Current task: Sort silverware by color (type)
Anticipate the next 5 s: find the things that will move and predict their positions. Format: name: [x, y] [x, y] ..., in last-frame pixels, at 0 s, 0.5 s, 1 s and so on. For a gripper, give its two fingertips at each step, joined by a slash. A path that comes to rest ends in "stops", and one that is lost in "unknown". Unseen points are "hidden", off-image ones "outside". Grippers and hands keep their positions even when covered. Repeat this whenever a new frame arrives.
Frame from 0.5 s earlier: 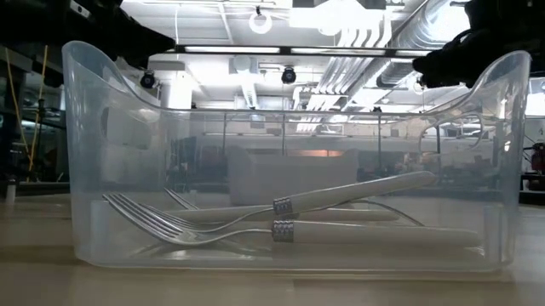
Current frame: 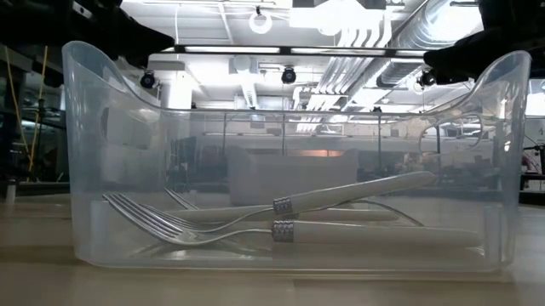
robot's left gripper: [173, 41]/[173, 41] [174, 45]/[174, 45] [160, 59]/[160, 59] [151, 61]/[151, 61] [143, 66]/[143, 66] [146, 65]/[146, 65] [146, 71]/[146, 71] [150, 80]/[150, 80] [151, 72]/[151, 72] [151, 86]/[151, 85] [151, 86]/[151, 85]
robot's right gripper: [422, 58]/[422, 58] [420, 57]/[420, 57] [422, 61]/[422, 61] [419, 79]/[419, 79] [418, 81]/[418, 81] [417, 82]/[417, 82] [412, 84]/[412, 84] [412, 89]/[412, 89] [412, 94]/[412, 94] stops

